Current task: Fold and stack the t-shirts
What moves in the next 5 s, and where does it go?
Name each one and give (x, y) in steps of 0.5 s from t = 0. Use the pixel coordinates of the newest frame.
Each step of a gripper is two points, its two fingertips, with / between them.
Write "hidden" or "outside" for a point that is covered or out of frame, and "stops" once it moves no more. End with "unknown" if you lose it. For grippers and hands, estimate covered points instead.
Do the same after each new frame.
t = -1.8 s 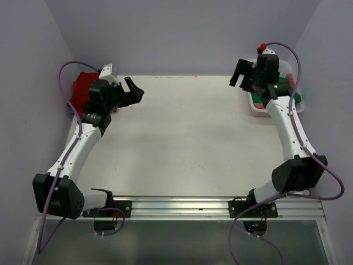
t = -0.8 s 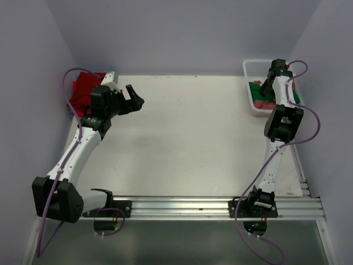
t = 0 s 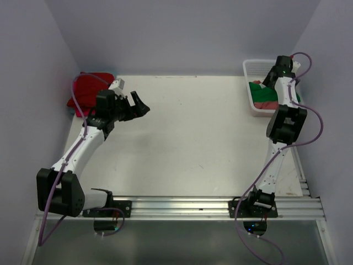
green t-shirt: (273, 93) (272, 93) (271, 90) (269, 77) (226, 84) (183, 116) (176, 146) (175, 150) stops
robot's left gripper: (134, 112)/(149, 109) (136, 114)/(150, 110) (136, 121)/(150, 117) (137, 122)/(151, 119) (136, 122)/(150, 118) (133, 119)/(147, 115) (137, 127)/(149, 123) (150, 147)/(161, 143) (151, 143)/(162, 138) (159, 140)/(164, 137) (159, 134)/(160, 133)
robot's right gripper: (270, 87)/(285, 95) (271, 91)/(279, 95) (276, 94)/(276, 94) (281, 71)/(281, 71) (253, 67)/(253, 67) (189, 105)/(189, 105) (177, 135)/(177, 135) (173, 141)/(173, 141) (175, 143)/(175, 143) stops

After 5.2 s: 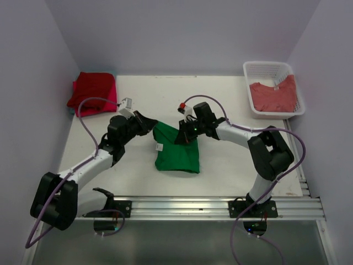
green t-shirt: (176, 150) (170, 138) (148, 118) (161, 114) (162, 114) (163, 123) (165, 131) (170, 139) (169, 129) (173, 131) (181, 147)
robot's left gripper: (156, 121)/(157, 121) (152, 113)/(152, 113) (152, 67)/(152, 67) (160, 54)/(160, 54) (165, 57)/(165, 57) (168, 71)/(168, 71) (165, 77)/(165, 77) (167, 78)/(167, 78) (155, 71)/(155, 71) (138, 110)/(138, 110) (140, 149)/(140, 149)
robot's right gripper: (176, 142)/(176, 142) (184, 133)/(201, 130) (192, 131)/(209, 129) (195, 132)/(213, 131) (213, 129)/(230, 134) (181, 130)/(195, 131) (168, 140)/(179, 138) (181, 161)/(182, 161) (197, 136)/(197, 136) (221, 111)/(221, 111) (225, 124)/(225, 124)

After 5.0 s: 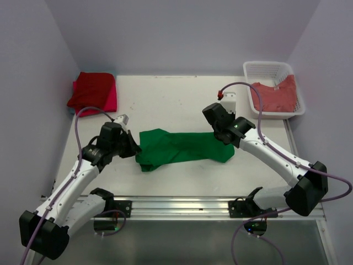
green t-shirt: (182, 148) (183, 149) (187, 156) (183, 152) (182, 126) (182, 127) (183, 145) (183, 146) (182, 146) (182, 146) (180, 142)
robot's left gripper: (141, 150)/(141, 150) (147, 159)/(147, 159) (152, 169)/(152, 169) (152, 126)/(152, 126) (131, 68)/(131, 68) (139, 148)/(139, 148) (129, 150)/(146, 146) (147, 126)/(158, 125) (159, 118)/(166, 118) (163, 121)/(164, 121) (159, 111)/(159, 111)
robot's right gripper: (226, 124)/(226, 124) (226, 124)/(226, 124) (229, 119)/(229, 119) (225, 116)/(225, 116) (223, 112)/(223, 112) (223, 113)/(223, 113) (223, 114)/(223, 114) (221, 119)/(221, 119) (221, 120)/(221, 120) stops

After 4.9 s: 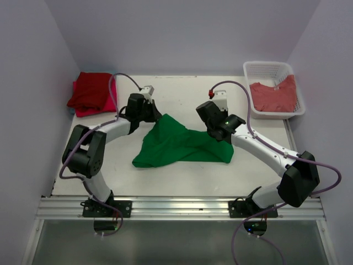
green t-shirt: (181, 145) (174, 125) (163, 123) (162, 134) (159, 137) (156, 139) (154, 138) (153, 138) (153, 139) (156, 140) (157, 140)
robot's left gripper: (161, 115)/(161, 115) (140, 70)/(140, 70) (124, 65)/(124, 65) (129, 69)/(129, 69) (124, 74)/(124, 74) (125, 76)/(125, 76) (124, 78)/(124, 78) (123, 82)/(123, 82) stops
robot's right gripper: (221, 122)/(221, 122) (221, 123)/(221, 123) (193, 162)/(206, 159) (188, 142)/(201, 139) (183, 151)/(192, 149) (174, 181)/(180, 179) (153, 195)/(159, 190) (147, 200)/(152, 192) (160, 173)/(172, 164) (173, 175)/(174, 174) (179, 172)/(179, 172)

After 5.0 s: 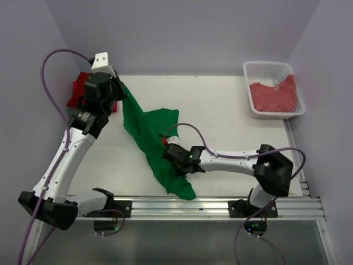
green t-shirt: (157, 140) (164, 142) (165, 138) (168, 114) (171, 90) (176, 105) (178, 124) (162, 101) (169, 115) (176, 132) (180, 139)
robot's left gripper: (123, 83)/(123, 83) (124, 85)/(124, 85) (125, 86)/(125, 86) (123, 51)/(123, 51) (106, 30)/(106, 30) (45, 28)/(45, 28) (130, 44)/(130, 44) (50, 84)/(50, 84) (103, 53)/(103, 53) (123, 89)/(123, 89) (126, 86)/(126, 86)
robot's right gripper: (180, 170)/(180, 170) (208, 139)/(208, 139) (214, 135)/(214, 135) (224, 71)/(224, 71) (242, 53)/(242, 53) (290, 33)/(290, 33) (226, 51)/(226, 51) (286, 84)/(286, 84) (243, 65)/(243, 65) (225, 98)/(225, 98) (228, 88)/(228, 88)

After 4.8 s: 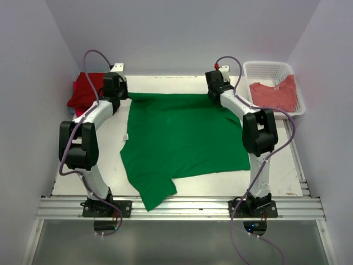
green t-shirt: (180, 140) (181, 137) (181, 137) (181, 137) (181, 137) (187, 133) (187, 133) (177, 126) (175, 124) stops
robot's left gripper: (126, 91)/(126, 91) (121, 72)/(132, 71) (114, 69)/(130, 65) (135, 110)/(135, 110) (152, 120)/(152, 120) (167, 113)/(167, 113) (172, 116)/(172, 116) (150, 107)/(150, 107) (143, 112)/(148, 110) (137, 144)/(147, 142) (134, 165)/(144, 164)
robot's right gripper: (228, 95)/(228, 95) (218, 74)/(233, 75) (223, 79)/(241, 80) (227, 99)/(227, 99) (217, 117)/(217, 117) (215, 118)/(215, 118) (213, 121)/(213, 121) (213, 121)/(213, 121) (210, 120)/(220, 121) (211, 130)/(225, 130) (215, 139)/(230, 140)

